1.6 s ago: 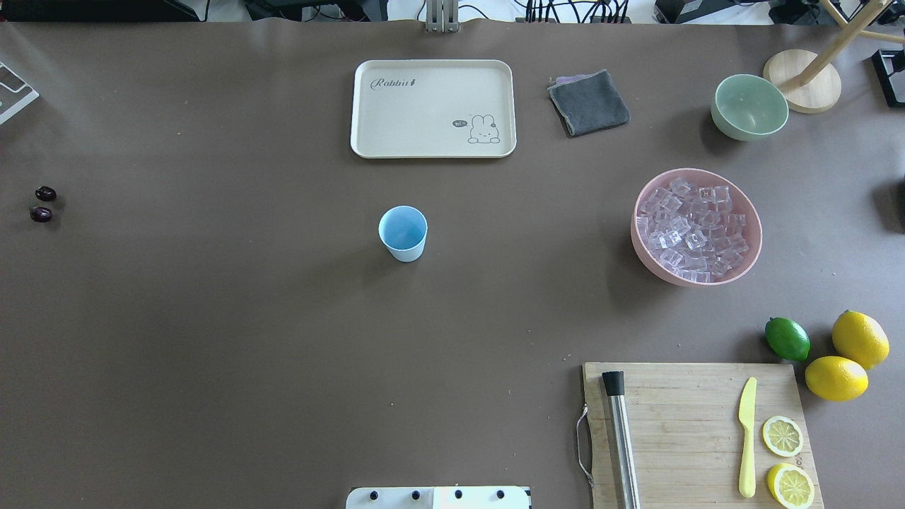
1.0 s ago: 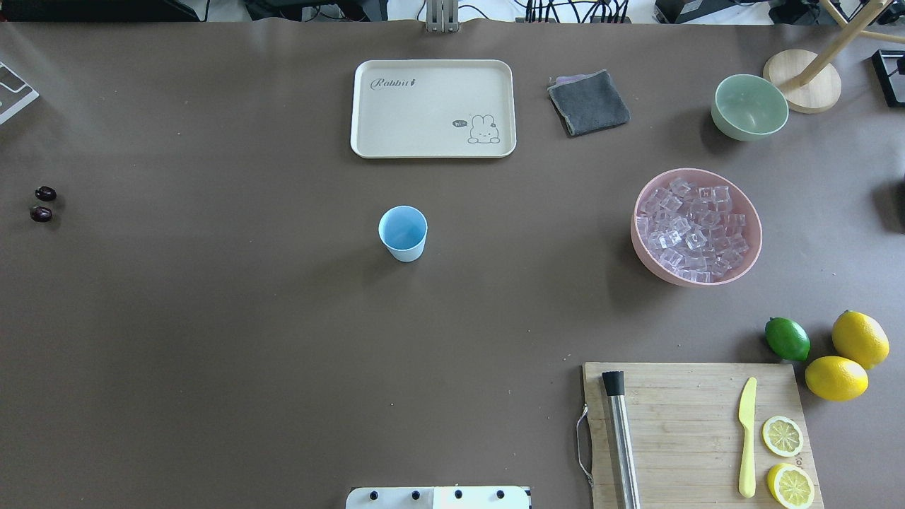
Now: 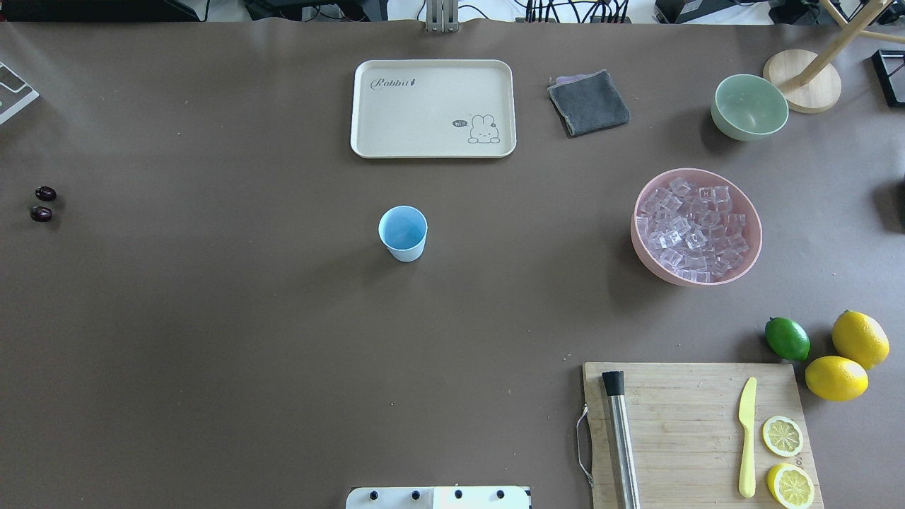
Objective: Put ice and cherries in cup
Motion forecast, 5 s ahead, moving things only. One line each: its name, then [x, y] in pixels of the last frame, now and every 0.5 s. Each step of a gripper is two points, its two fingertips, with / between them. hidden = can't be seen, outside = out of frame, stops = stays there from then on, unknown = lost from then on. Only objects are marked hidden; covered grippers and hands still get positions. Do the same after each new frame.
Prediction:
robot's right gripper: outside [866, 78]/outside [767, 116]/[825, 105] [695, 163]/[748, 149] [659, 208]/[710, 187] [663, 224]/[713, 203] [659, 233]/[708, 211] [654, 240]/[701, 217] [656, 242]/[699, 221] [658, 236]/[688, 222] [661, 230]/[687, 219]

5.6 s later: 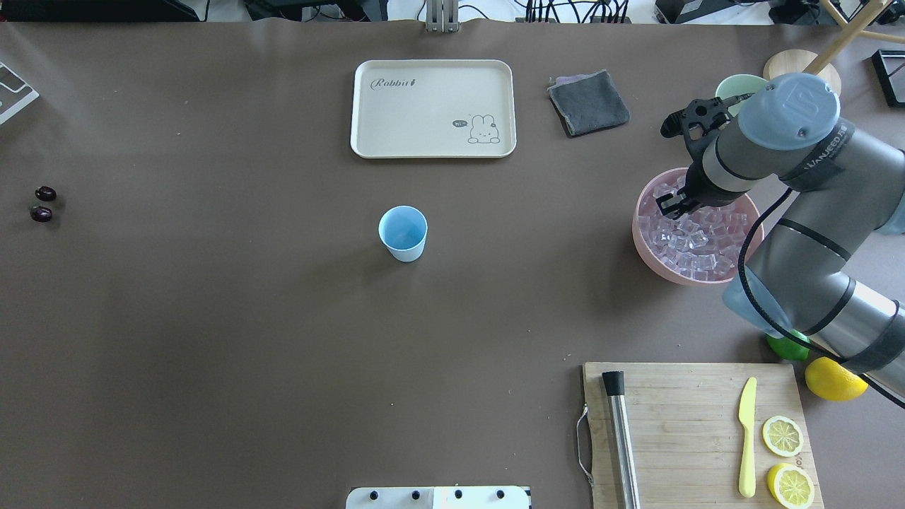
clear ice cube: [667, 211] [673, 189] [665, 156] [574, 123] [479, 135] [407, 176] [387, 211] [387, 218] [395, 232] [400, 240] [400, 240]
robot's right gripper: [674, 213]/[685, 208] [678, 192]/[690, 188] [657, 157]/[669, 153] [568, 125]/[581, 123] [472, 139]/[484, 135] [406, 177]/[418, 173] [394, 205]/[406, 200] [387, 215]/[417, 204] [386, 196]/[438, 180] [448, 144]/[499, 136] [552, 113]/[600, 110]

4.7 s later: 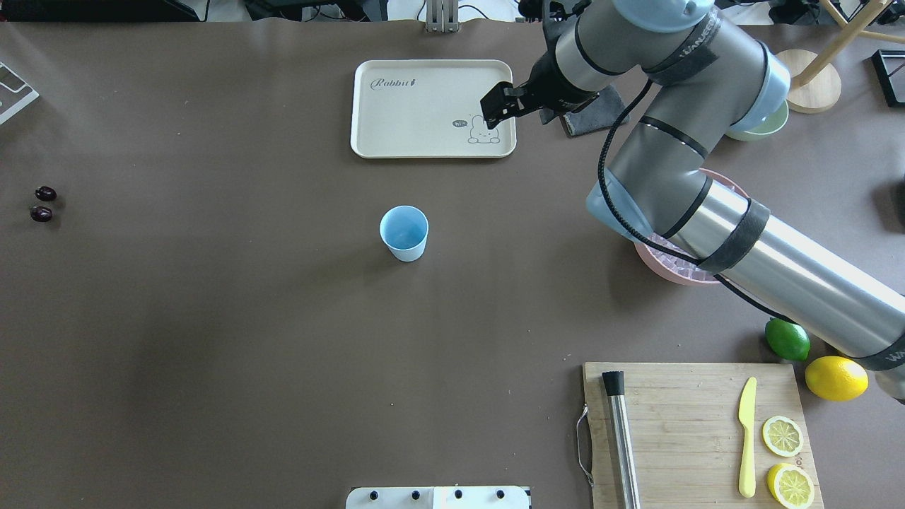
robot's right gripper: [492, 122]/[541, 118] [595, 123]/[644, 119] [671, 171]/[721, 166] [692, 214]/[742, 207] [684, 228]/[720, 222] [679, 240]/[715, 232] [679, 242]/[713, 235] [671, 240]/[707, 233] [673, 242]/[718, 232] stops

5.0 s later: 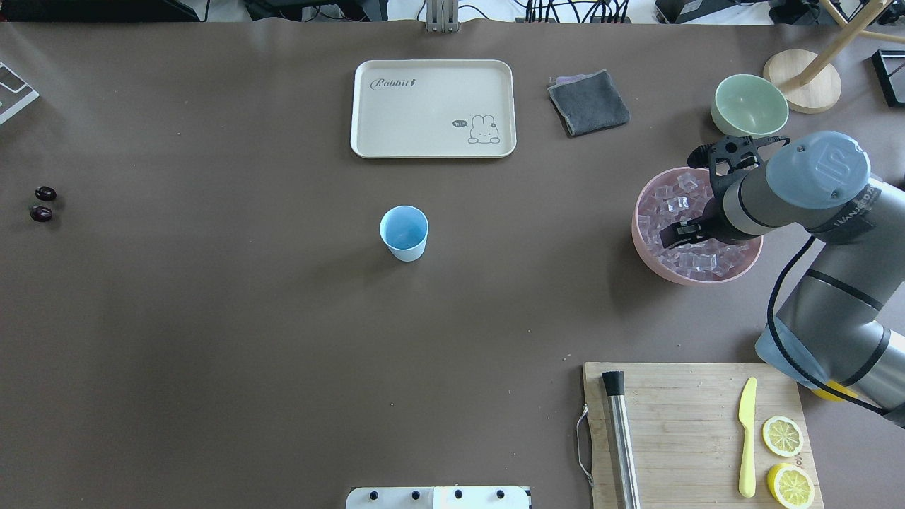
clear ice cube: [676, 239] [680, 238] [679, 225] [667, 186] [591, 122] [488, 119] [419, 141] [397, 185] [390, 217] [392, 231] [397, 236]
robot's right gripper: [670, 242]/[714, 232] [676, 241]/[706, 235] [679, 232]/[708, 226] [664, 188]/[695, 183] [581, 127]/[613, 122] [479, 108]/[511, 100] [421, 143]/[450, 133] [397, 188]/[425, 176] [396, 219]/[423, 207] [394, 224]/[422, 212] [380, 215]/[431, 193]

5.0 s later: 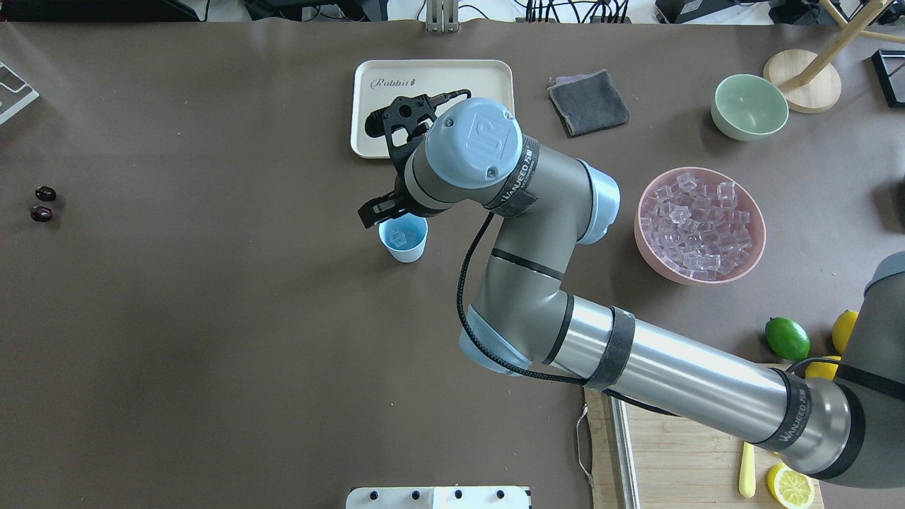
pair of dark cherries: [44, 204] [44, 204] [44, 204] [44, 204] [44, 204] [44, 204] [44, 204] [44, 204] [48, 194] [57, 159] [90, 102]
robot's left gripper: outside outside outside outside/[10, 103] outside/[7, 135] outside/[42, 169] [19, 187]/[61, 193] [23, 194]/[62, 200] [42, 194]/[57, 197] [41, 150]/[56, 152] [52, 76]/[68, 76]
robot's right gripper: [380, 215]/[431, 193] [451, 144]/[502, 128] [592, 74]/[644, 68] [727, 28]/[783, 25] [801, 48]/[859, 42] [828, 68]/[887, 60] [826, 71]/[885, 62] [831, 72]/[890, 63] [832, 70]/[891, 61] [831, 68]/[891, 58] [816, 73]/[875, 63]

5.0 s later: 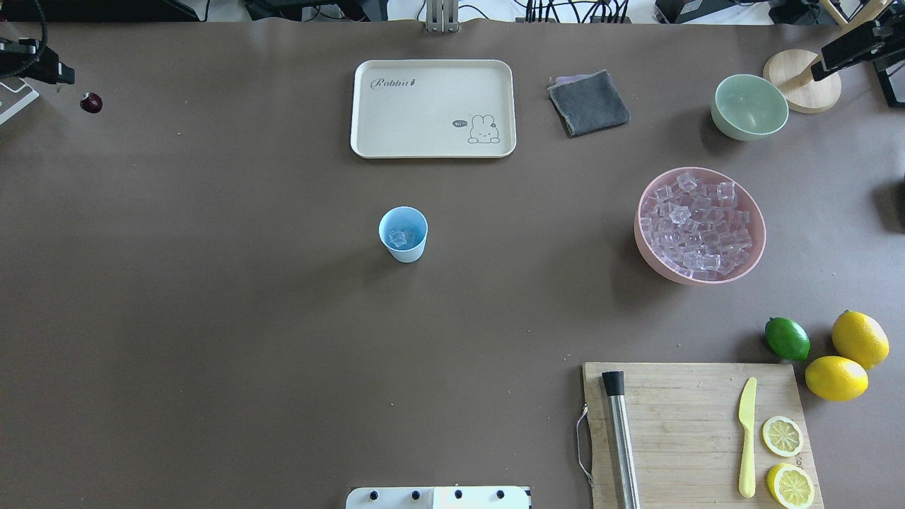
pair of dark cherries: [90, 102] [179, 81] [305, 126] [363, 181] [405, 223] [408, 232] stops
robot's left gripper: [52, 76]/[68, 76] [142, 45]/[157, 42] [281, 95]/[296, 93] [371, 170]/[386, 169] [392, 195]/[407, 195] [389, 192]/[422, 192] [336, 156]/[387, 153] [181, 104]/[232, 103] [13, 94]/[67, 91] outside outside
robot's right gripper: [816, 73]/[875, 63] [803, 75]/[861, 64] [805, 79]/[863, 69] [809, 83]/[867, 74] [816, 89]/[874, 81] [820, 89]/[879, 81] [820, 89]/[879, 81] [834, 85]/[894, 78] [853, 89]/outside [858, 96]/outside [858, 96]/outside

